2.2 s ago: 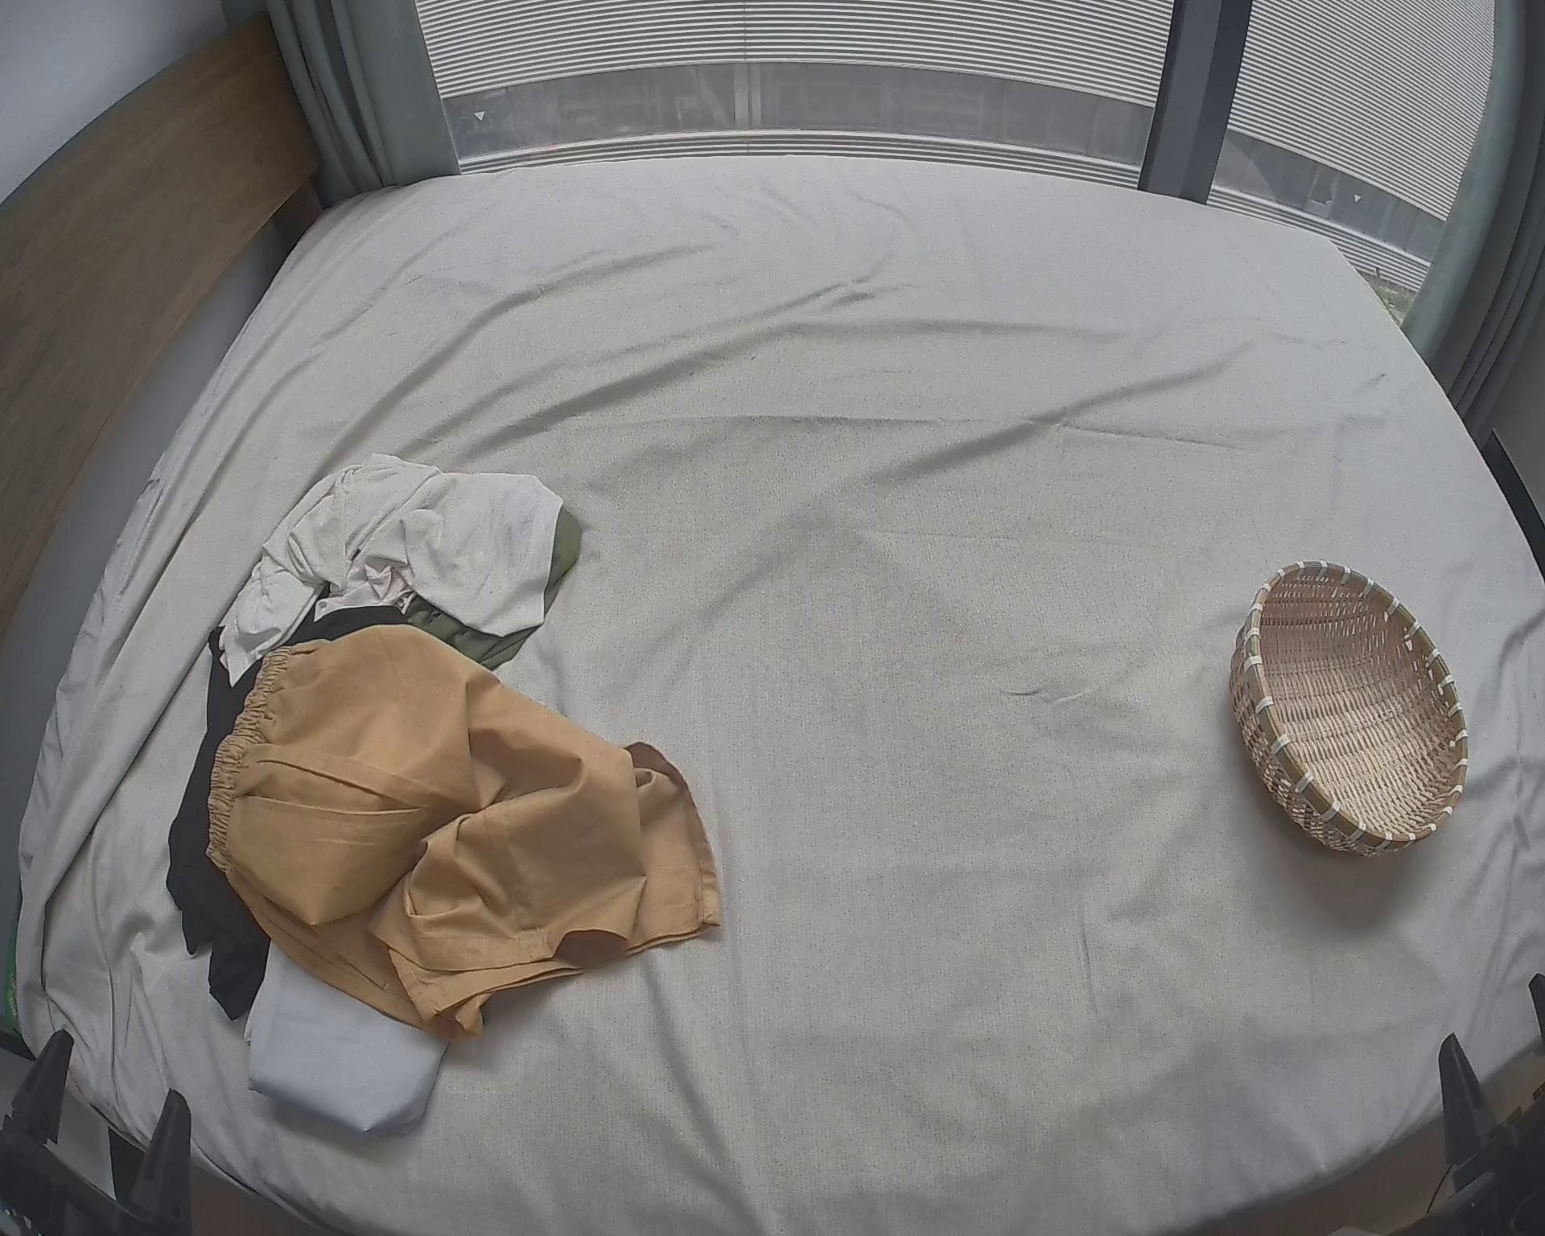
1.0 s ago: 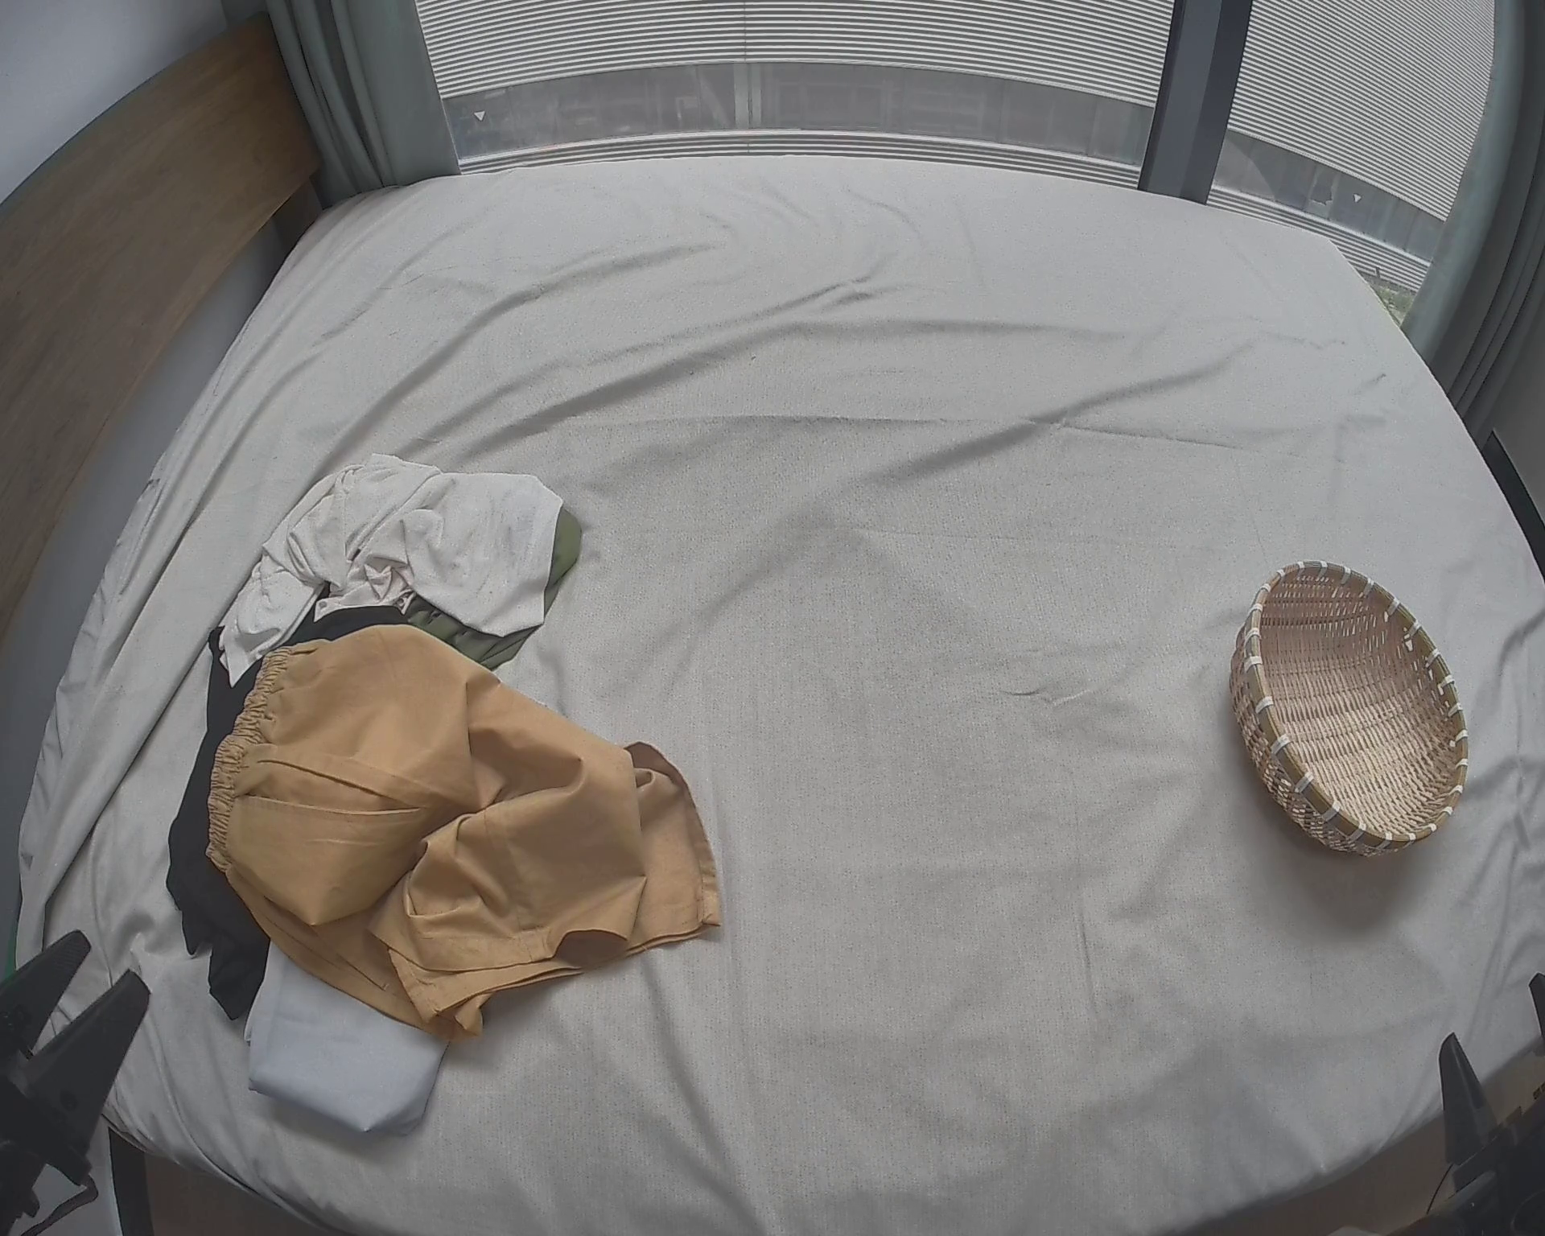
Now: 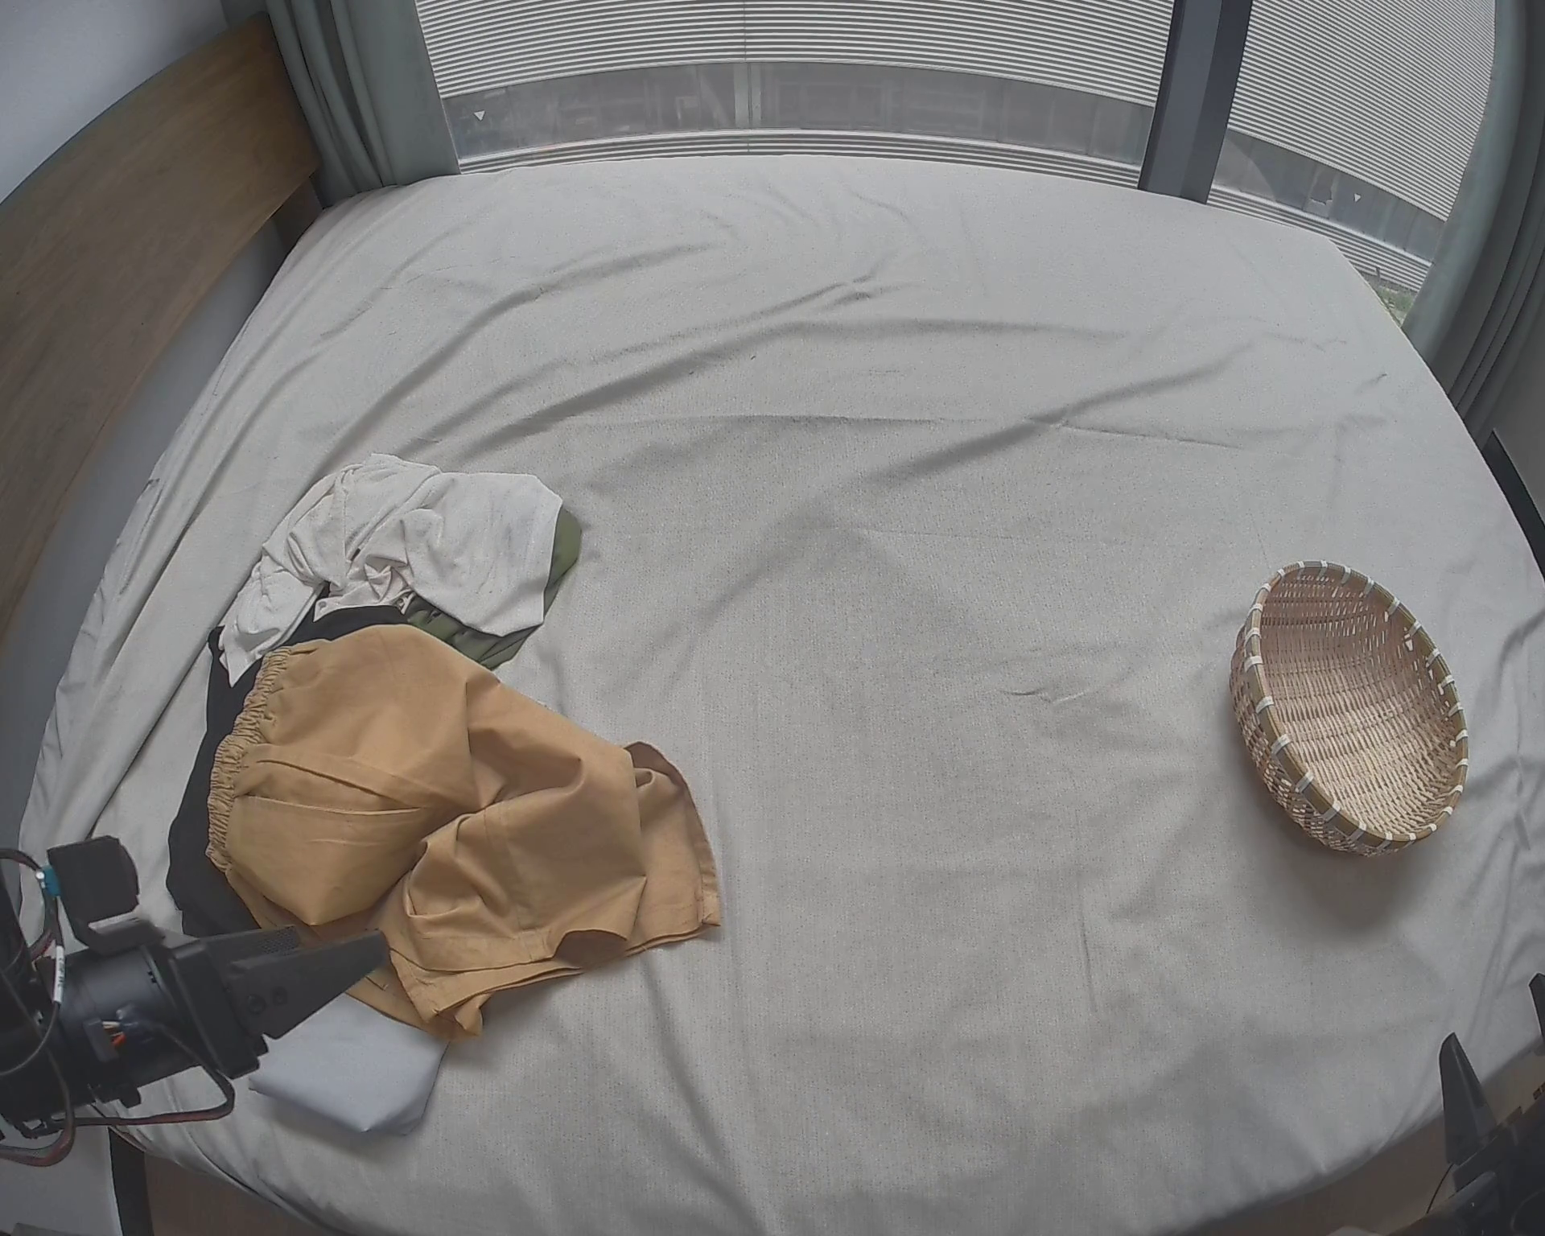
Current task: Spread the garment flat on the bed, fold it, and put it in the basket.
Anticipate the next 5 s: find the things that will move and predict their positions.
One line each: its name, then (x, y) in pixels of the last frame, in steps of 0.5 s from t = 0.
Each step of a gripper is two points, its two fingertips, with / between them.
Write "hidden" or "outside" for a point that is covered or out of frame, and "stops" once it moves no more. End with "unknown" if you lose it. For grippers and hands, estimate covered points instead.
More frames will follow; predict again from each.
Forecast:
tan drawstring shorts: (449, 826) (449, 826) (449, 826) (449, 826) (449, 826) (449, 826) (450, 826) (452, 826) (465, 828) (508, 837) (550, 846)
robot's left gripper: (302, 927)/(386, 936) (429, 958)/(530, 955) (487, 982)/(588, 979) (504, 1038)/(604, 1031) (531, 973)/(626, 958) (529, 986)/(623, 967) (538, 966)/(627, 934) (547, 944)/(622, 905) (589, 930)/(593, 927) (711, 936)/(716, 934) (810, 945)/(815, 943)

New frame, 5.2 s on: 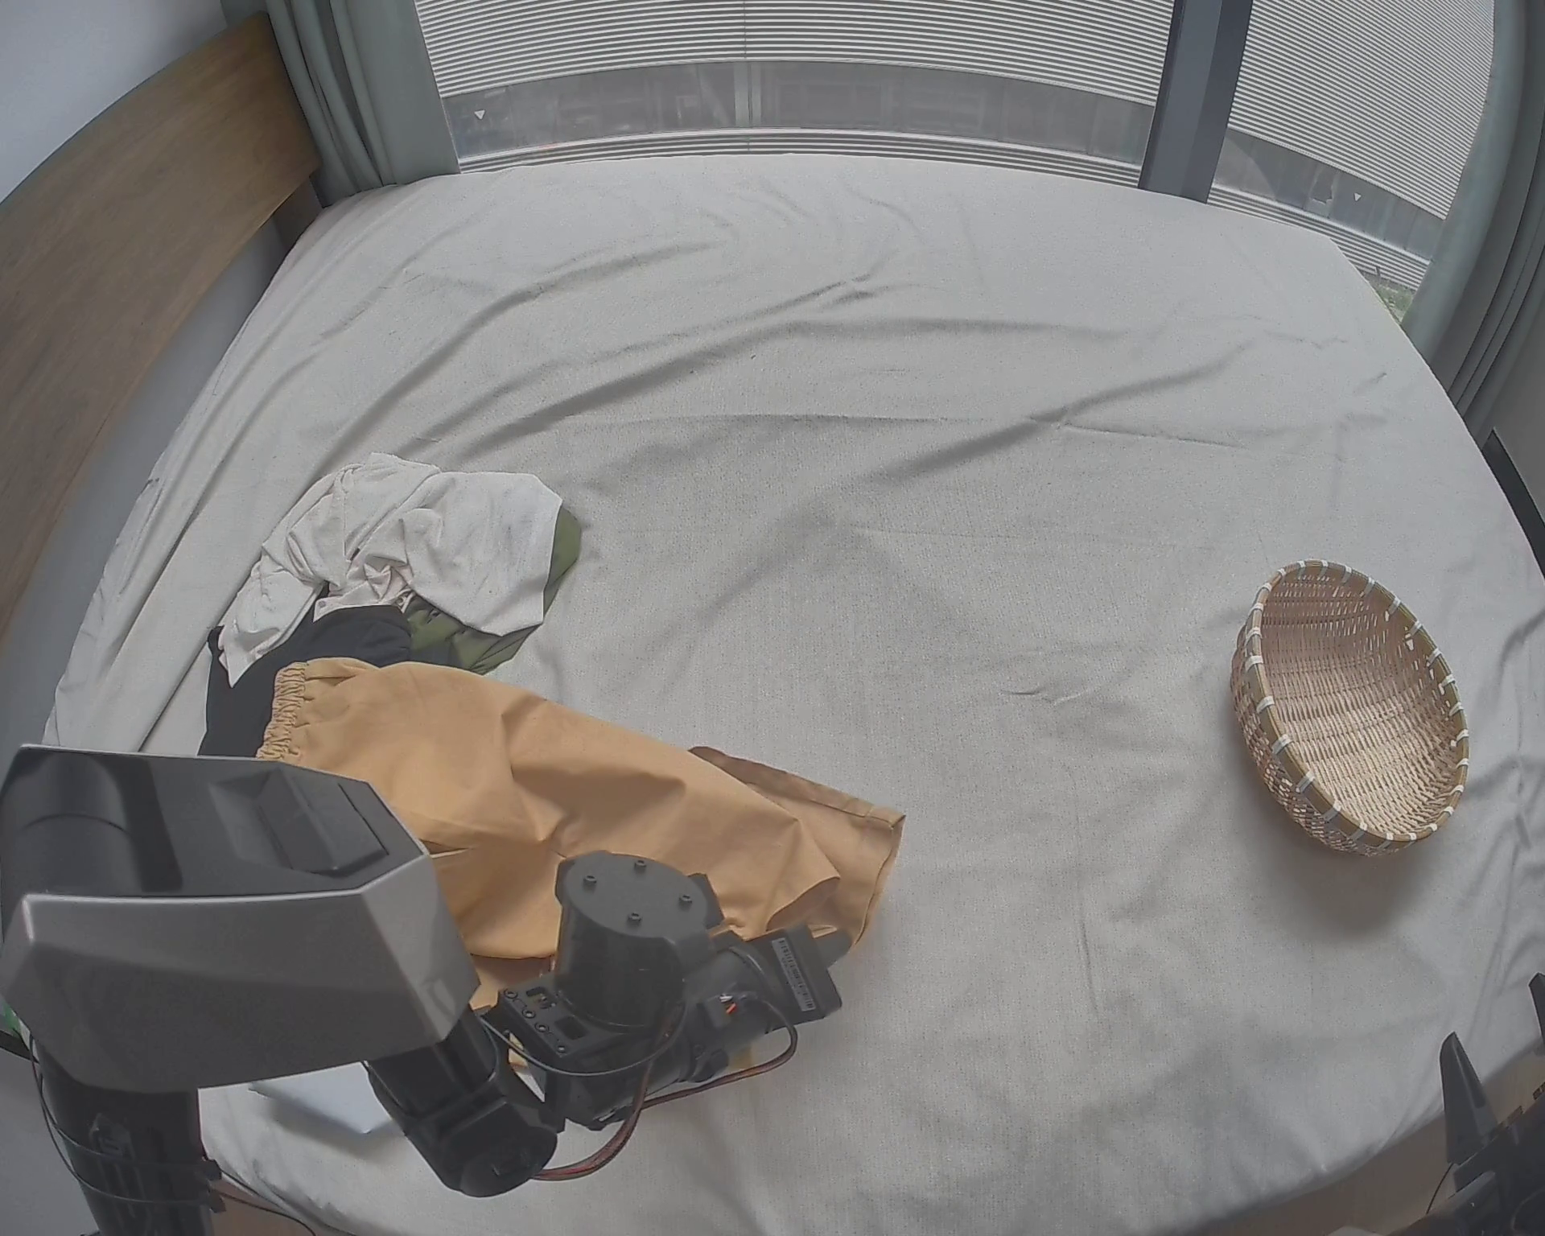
tan drawstring shorts: (567, 850) (652, 867) (698, 874) (748, 883) (792, 893) (835, 903) (833, 920) stops
robot's left gripper: (847, 936)/(852, 934) (956, 911)/(962, 910) (1003, 902)/(1009, 900) (1071, 894)/(1077, 892) (1147, 885)/(1153, 883) (1165, 886)/(1170, 884) (1127, 911)/(1216, 886) (1094, 944)/(1220, 917) (940, 910)/(1075, 903) (744, 859)/(869, 843) (580, 865)/(674, 850)

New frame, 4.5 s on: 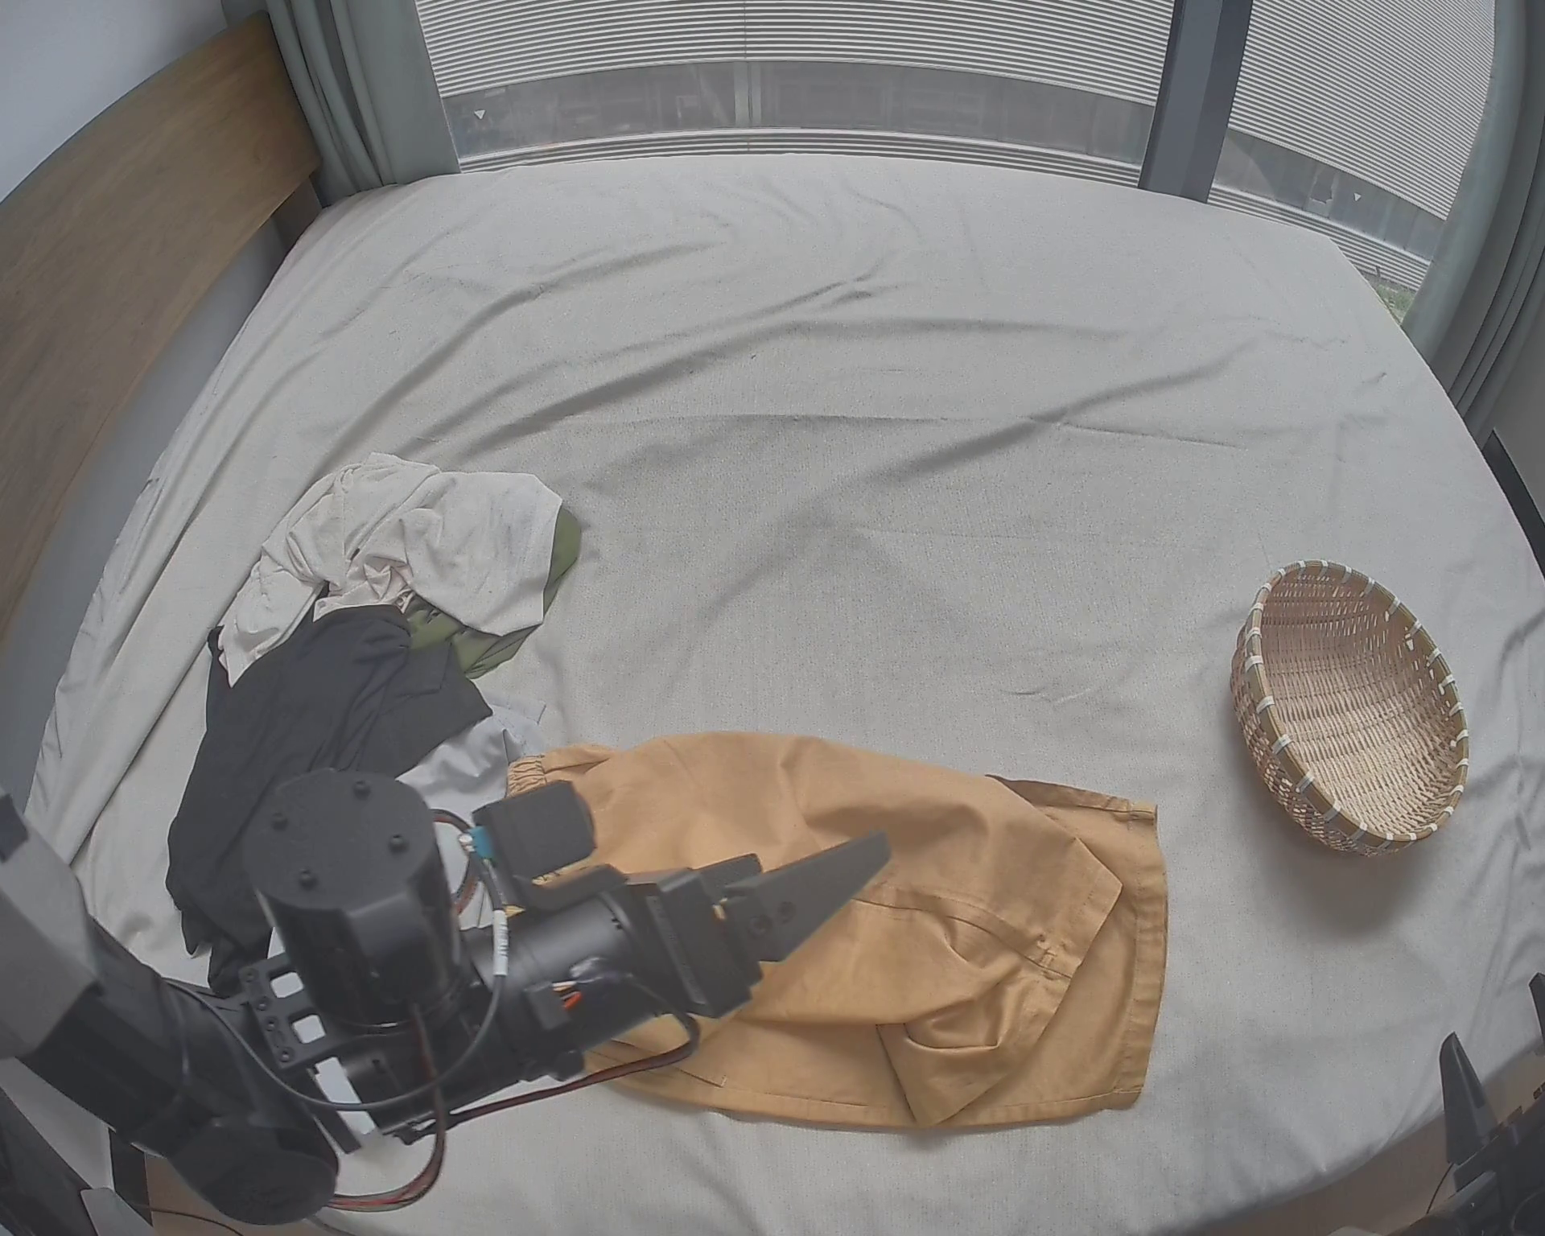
robot's left gripper: (744, 859)/(869, 843) (580, 865)/(674, 850) (478, 874)/(553, 864) (452, 910)/(529, 915) (474, 908)/(553, 914) (495, 934)/(574, 940) (517, 912)/(592, 910) (552, 902)/(623, 893) (567, 929)/(641, 926) (579, 942)/(643, 941) (601, 866)/(605, 866)
robot's right gripper: (1458, 1029)/(1539, 973) (1458, 1029)/(1539, 973) (1458, 1029)/(1539, 973) (1458, 1029)/(1539, 973) (1458, 1029)/(1539, 973) (1510, 984)/outside (1511, 786)/(1532, 758) (1369, 768)/(1411, 759) (1334, 777)/(1385, 770) (1328, 767)/(1381, 762) (1310, 751)/(1363, 763)

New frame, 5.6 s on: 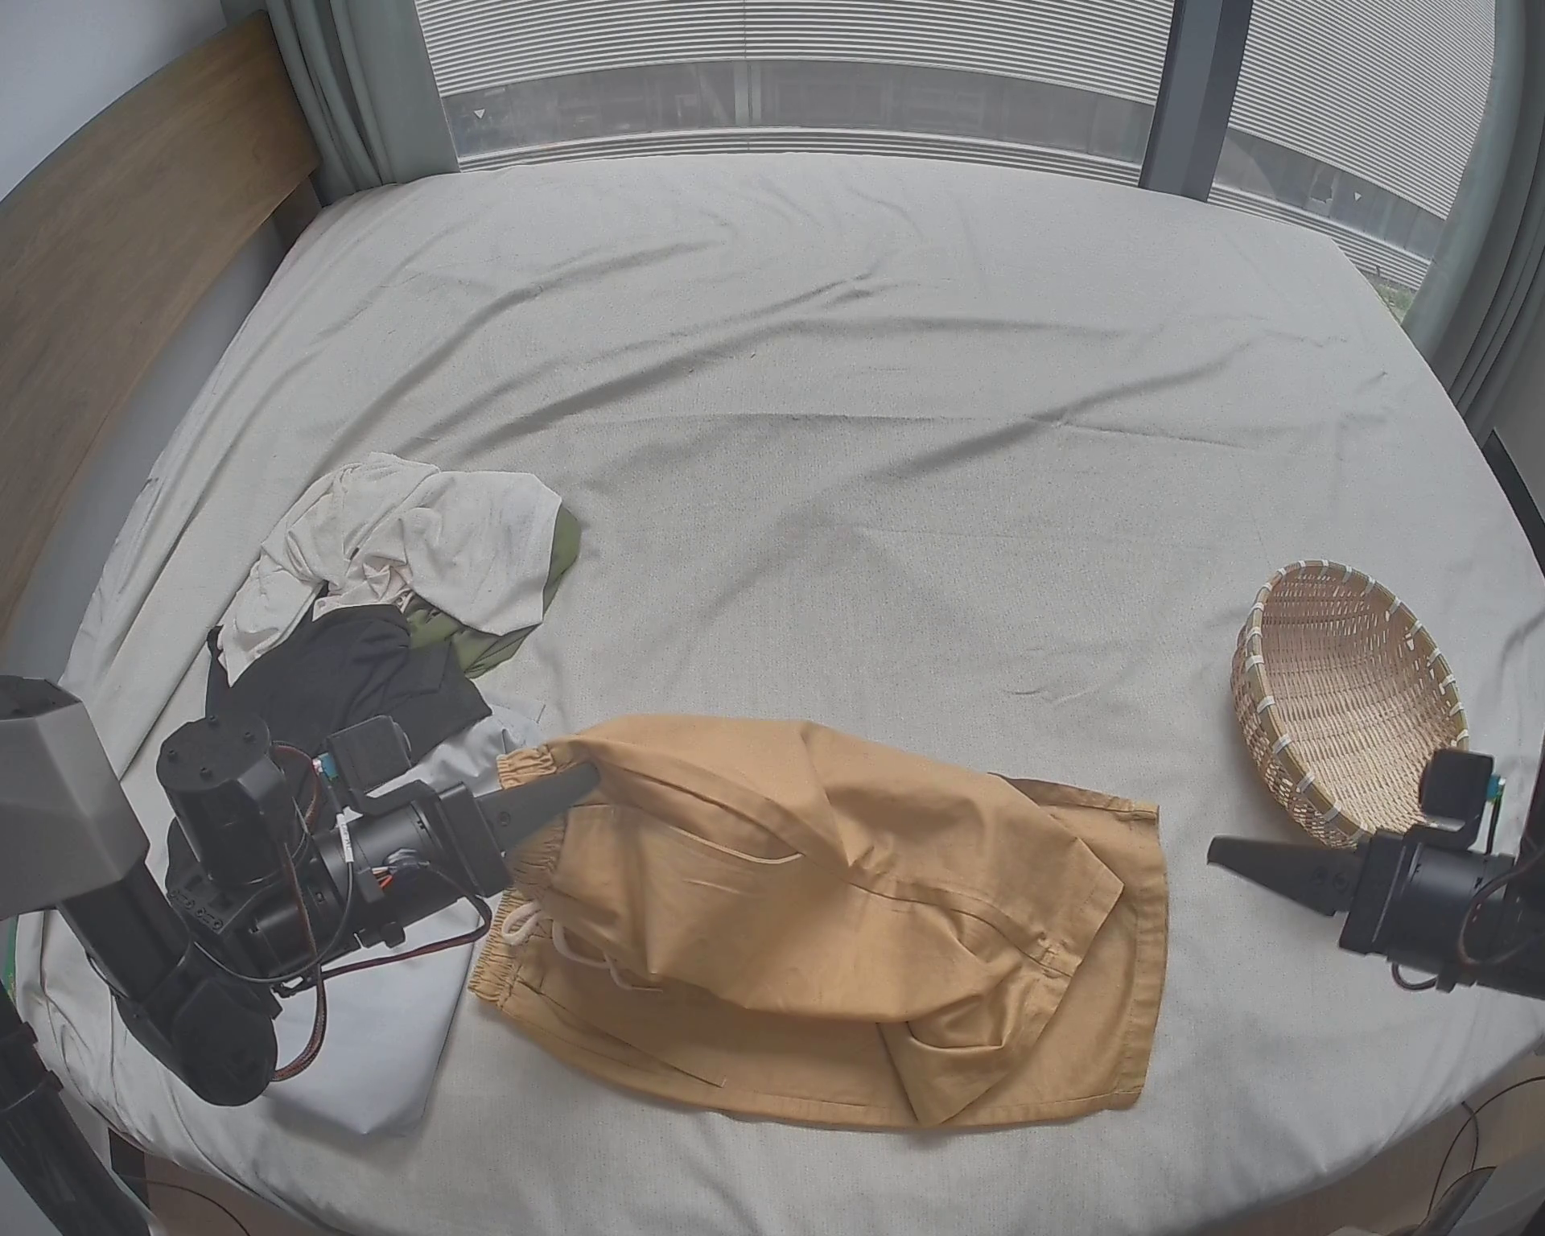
robot's right gripper: (1205, 862)/(1262, 877) (1125, 902)/(1189, 921) (1073, 941)/(1143, 964) (1044, 922)/(1110, 953) (1037, 955)/(1104, 989) (1019, 948)/(1084, 987) (1045, 950)/(1048, 952) (1112, 890)/(1115, 893) (1135, 842)/(1137, 845) (1085, 818)/(1115, 862) (1044, 803)/(1084, 856)

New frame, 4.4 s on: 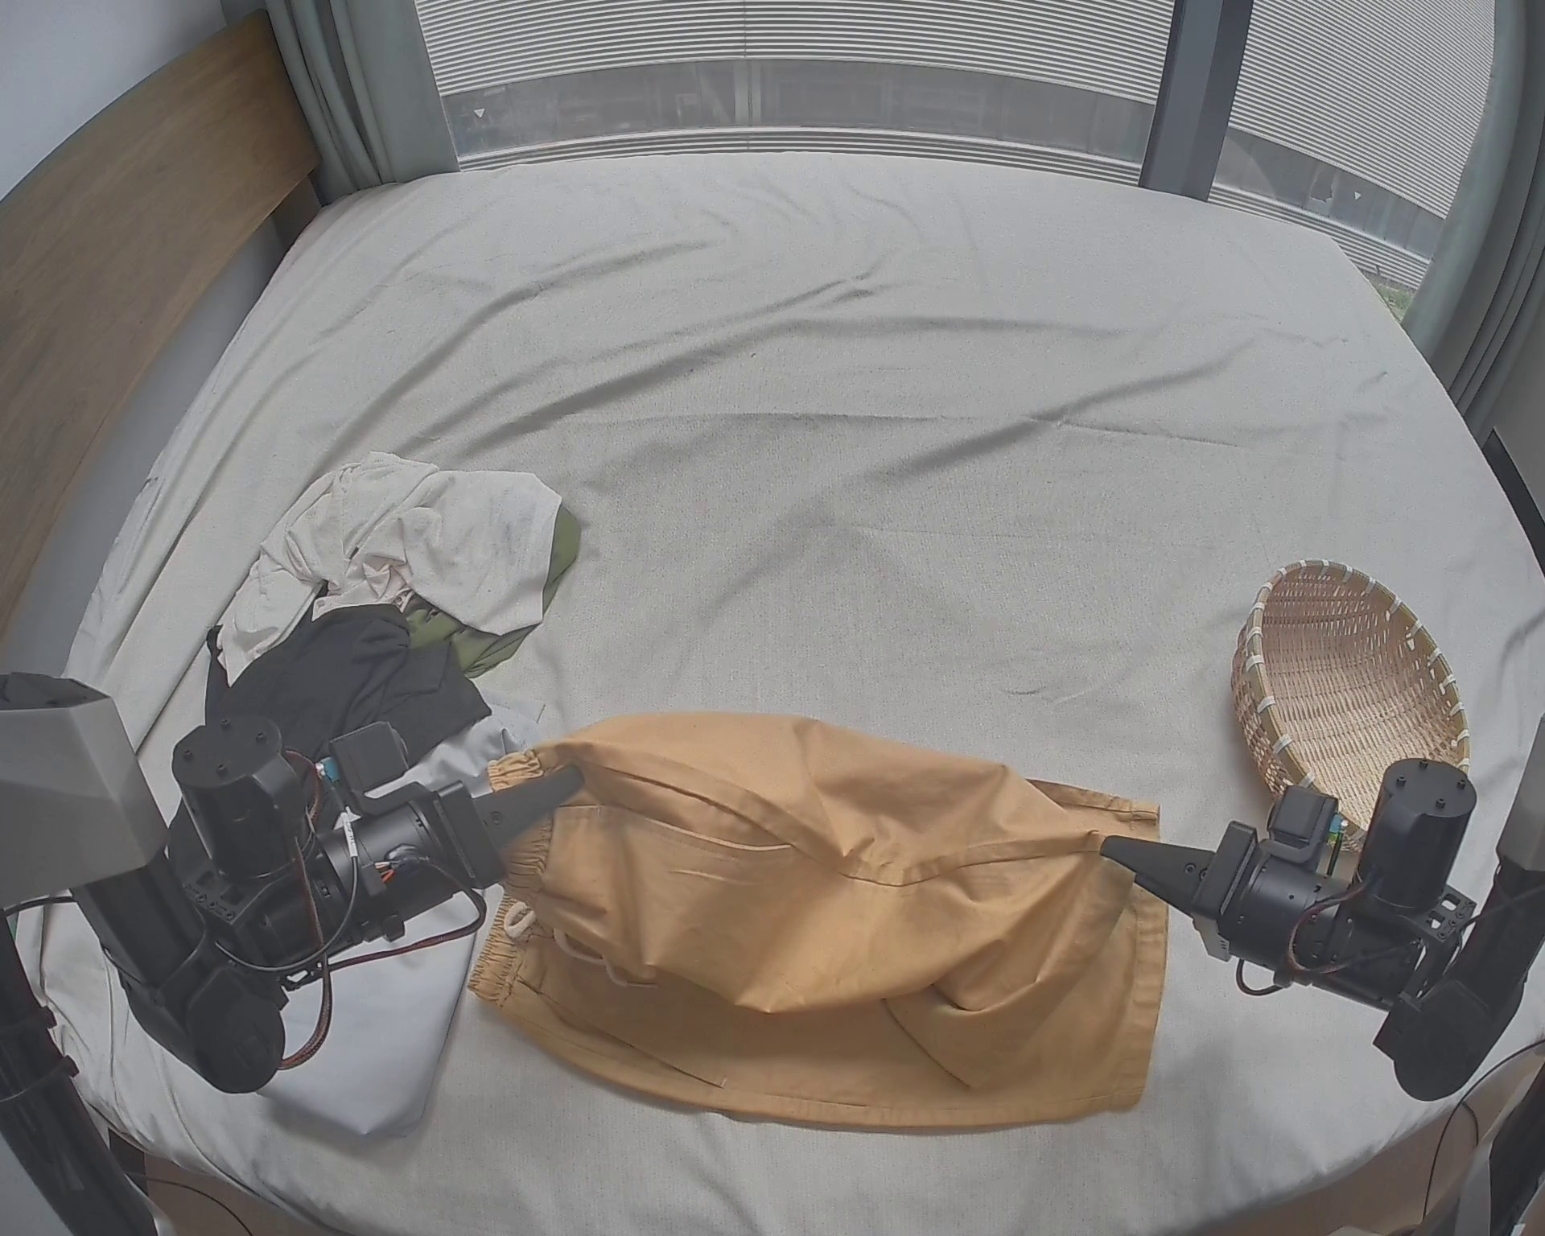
tan drawstring shorts: (826, 915) (826, 915) (825, 913) (824, 910) (824, 900) (826, 860) (828, 824) (829, 818) (830, 812) (833, 808) (842, 794)
robot's left gripper: (572, 775)/(576, 774) (572, 769)/(576, 768) (573, 766)/(576, 765) (572, 761)/(576, 760) (567, 724)/(571, 723) (530, 633)/(533, 632) (472, 604)/(474, 603) (447, 595)/(450, 593) (440, 591)/(442, 589) (449, 587)/(451, 585) (478, 543)/(481, 540)
robot's right gripper: (1105, 834)/(1116, 851) (1053, 802)/(1092, 857) (1021, 800)/(1063, 852) (1035, 825)/(1045, 836) (1059, 786)/(1061, 788) (1135, 674)/(1135, 676) (1176, 600)/(1176, 603) (1196, 580)/(1196, 582) (1213, 566)/(1213, 569) (1213, 557)/(1212, 559) (1198, 506)/(1199, 509)

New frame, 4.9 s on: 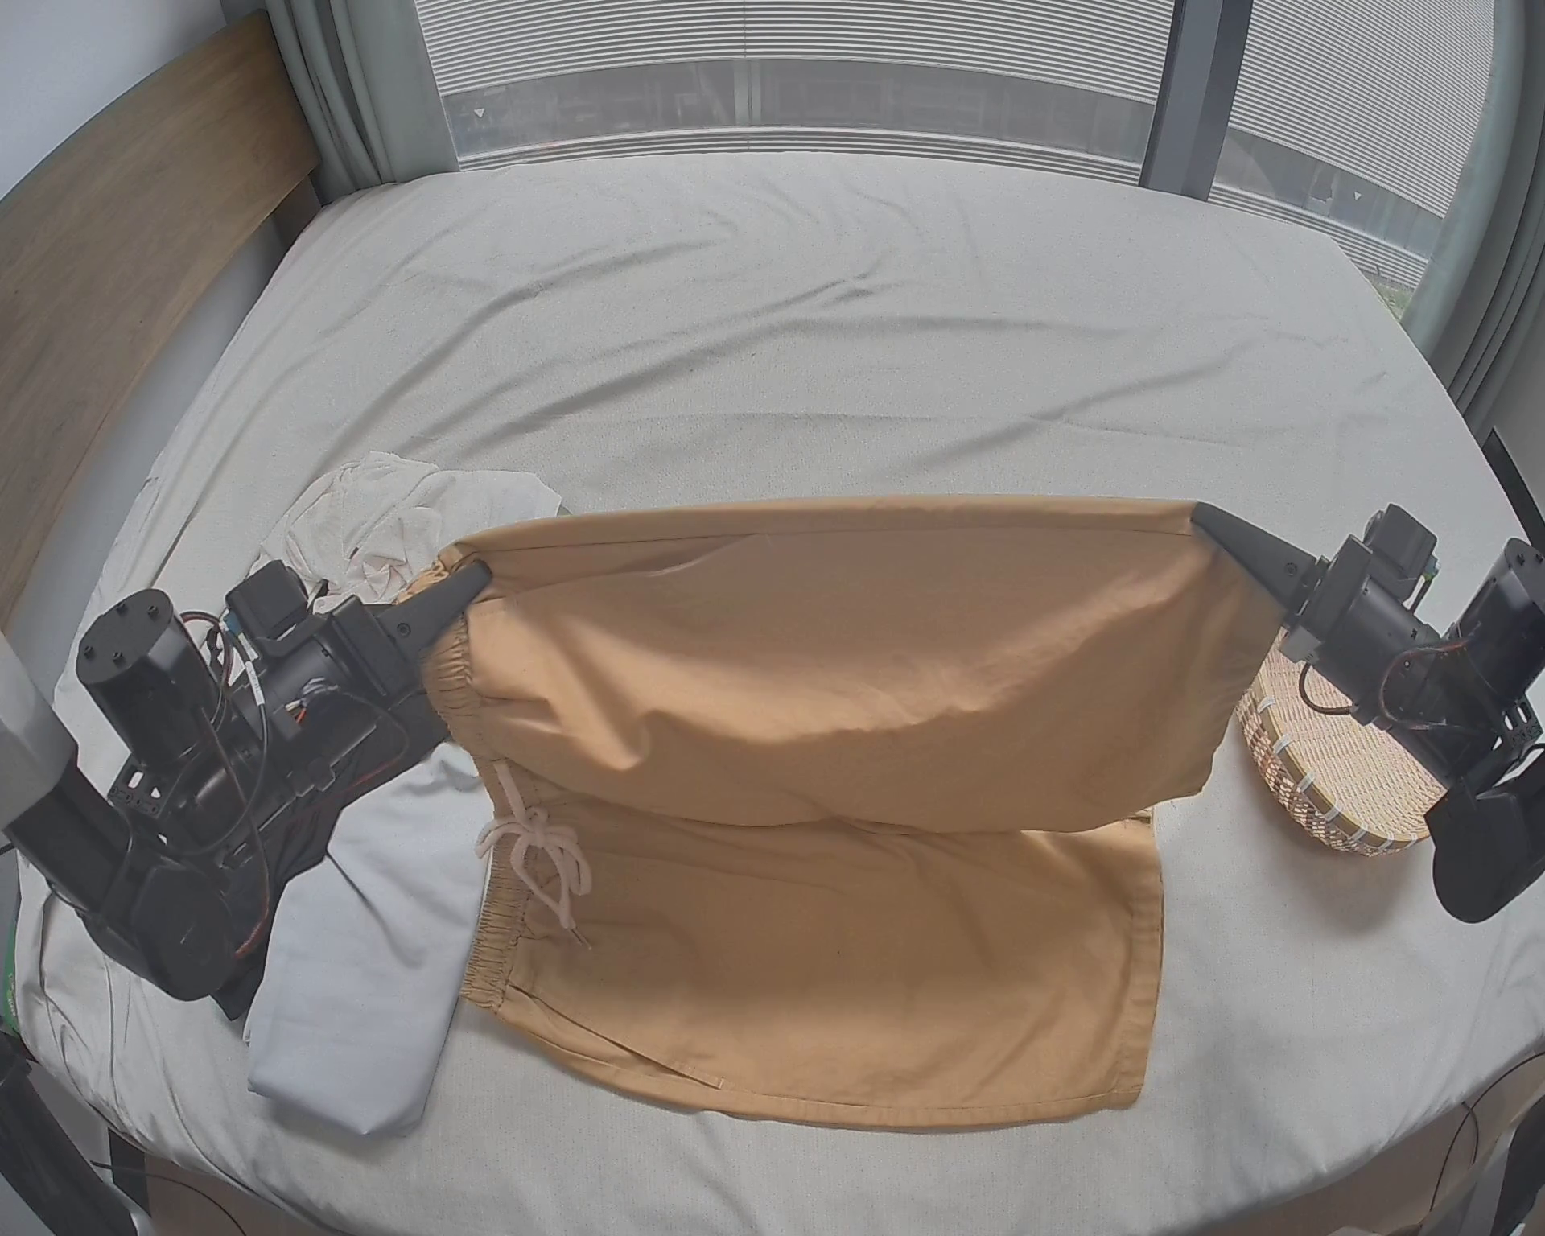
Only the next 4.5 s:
tan drawstring shorts: (842, 794) (840, 794) (839, 790) (836, 791) (829, 809) (826, 817) stops
robot's left gripper: (478, 562)/(480, 559) (495, 551)/(498, 548) (513, 516)/(516, 514) (527, 522)/(539, 512) (509, 558)/(561, 502) (500, 601)/(556, 545) (473, 626)/(531, 569) (458, 712)/(521, 664) (441, 825)/(507, 797) (453, 872)/(521, 846)
robot's right gripper: (1203, 502)/(1203, 505) (1179, 502)/(1180, 505) (1149, 479)/(1150, 481) (1126, 473)/(1126, 476) (1114, 475)/(1134, 513) (1115, 525)/(1141, 561) (1119, 571)/(1148, 603) (1123, 651)/(1159, 672) (1142, 735)/(1175, 748) (1156, 743)/(1187, 754)

